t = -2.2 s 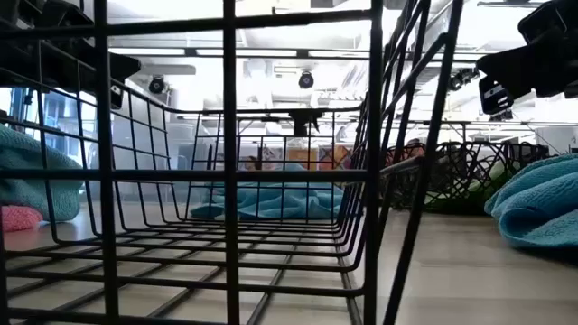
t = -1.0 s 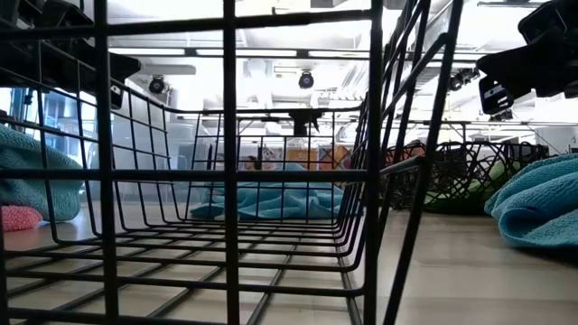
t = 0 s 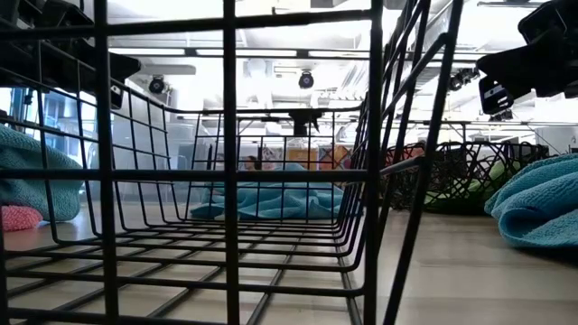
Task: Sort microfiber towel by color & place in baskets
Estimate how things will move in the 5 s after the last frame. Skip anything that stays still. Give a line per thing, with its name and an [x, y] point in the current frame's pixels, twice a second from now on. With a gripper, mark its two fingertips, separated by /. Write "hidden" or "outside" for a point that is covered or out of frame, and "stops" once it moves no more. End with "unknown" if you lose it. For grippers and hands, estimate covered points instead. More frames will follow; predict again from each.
teal microfiber towel: [258, 194] [258, 194] [258, 194] [258, 194] [258, 194] [258, 194] [258, 194] [258, 194] [258, 194] [267, 179] [282, 140]
robot's right gripper: [480, 64]/[480, 64] [480, 64]/[480, 64] [480, 64]/[480, 64] [480, 64]/[480, 64] outside outside [300, 72]/[318, 95] [273, 131]/[298, 146] [277, 173]/[305, 183] [288, 159]/[290, 159] [281, 46]/[282, 46]

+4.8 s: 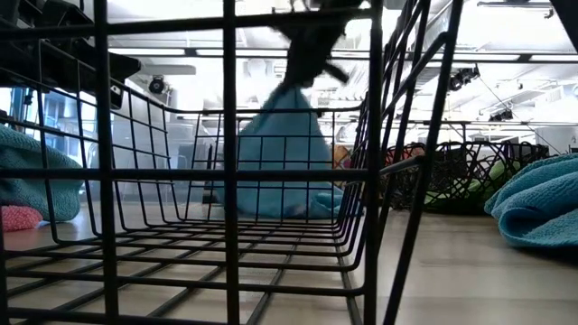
teal microfiber towel: [278, 160] [287, 111] [314, 71] [327, 54] [332, 51] [333, 42] [335, 36] [321, 34] [302, 32] [295, 28] [315, 34]
robot's left gripper: [140, 68]/[140, 68] [140, 68]/[140, 68] [140, 68]/[140, 68] [137, 15]/[137, 15] outside outside outside outside outside outside outside
robot's right gripper: [284, 89]/[284, 89] [284, 12]/[284, 12] outside outside outside outside outside outside outside outside outside

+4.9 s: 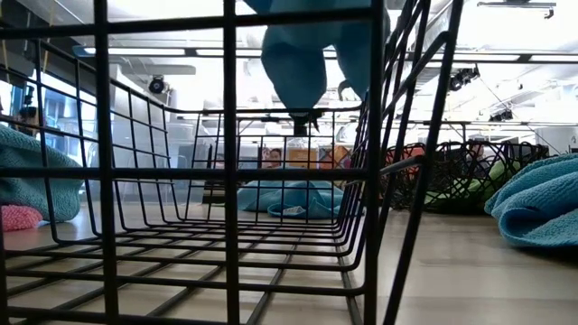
teal microfiber towel: [320, 33] [294, 35] [202, 25] [162, 45] [146, 100] [138, 146] [135, 154] [133, 160] [134, 164] [135, 166] [136, 169]
robot's left gripper: outside outside outside outside [167, 63]/[167, 63] [152, 128]/[152, 128] [138, 160]/[138, 160] [150, 164]/[153, 164] [156, 146]/[169, 145] [163, 119]/[177, 117] [207, 45]/[216, 32]

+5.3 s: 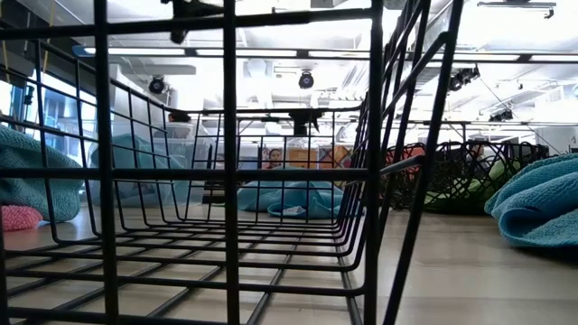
teal microfiber towel with tag: [293, 195] [293, 195] [293, 195] [293, 195] [293, 195] [293, 195] [293, 196] [293, 198] [307, 166] [308, 162] [304, 176]
robot's left gripper: [231, 9]/outside outside outside outside outside outside outside outside outside stops
robot's right gripper: outside outside outside [321, 65]/[335, 81] [311, 164]/[333, 170] [286, 178]/[309, 182] [289, 173]/[311, 176] [299, 199]/[308, 198] [310, 118]/[310, 118] [304, 111]/[307, 112] [310, 133]/[319, 139]

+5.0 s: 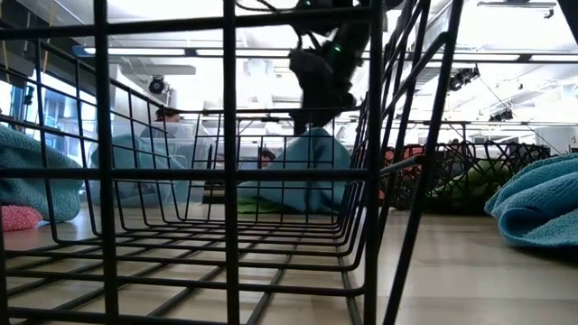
teal microfiber towel with tag: [303, 176] [312, 179] [313, 179] [321, 181] [327, 183] [327, 183] [327, 183] [327, 184] [321, 165] [310, 129] [294, 89]
robot's right gripper: [304, 129]/[314, 135] [350, 135]/[360, 140] [343, 148]/[352, 147] [346, 117]/[347, 117] [349, 65]/[350, 66] [370, 124]/[369, 135] [386, 194]/[370, 187] [377, 218]/[364, 209] [369, 188]/[369, 187] [326, 42]/[326, 42] outside

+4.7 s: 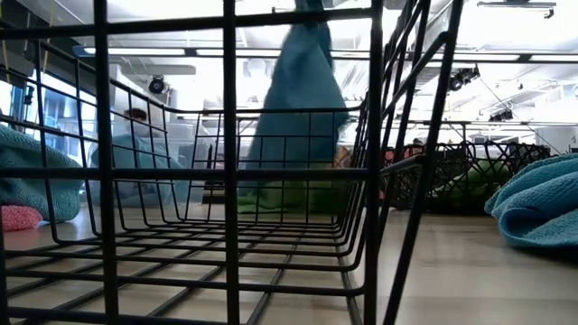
teal microfiber towel with tag: [297, 111] [291, 70] [286, 41] [289, 20] [294, 25] [201, 47] [166, 95] [145, 130] [142, 145] [142, 157] [143, 159]
robot's left gripper: outside outside outside outside outside outside [158, 38]/[158, 38] [159, 106]/[159, 106] [134, 138]/[134, 138] [143, 166]/[143, 166] [151, 173]/[159, 174]

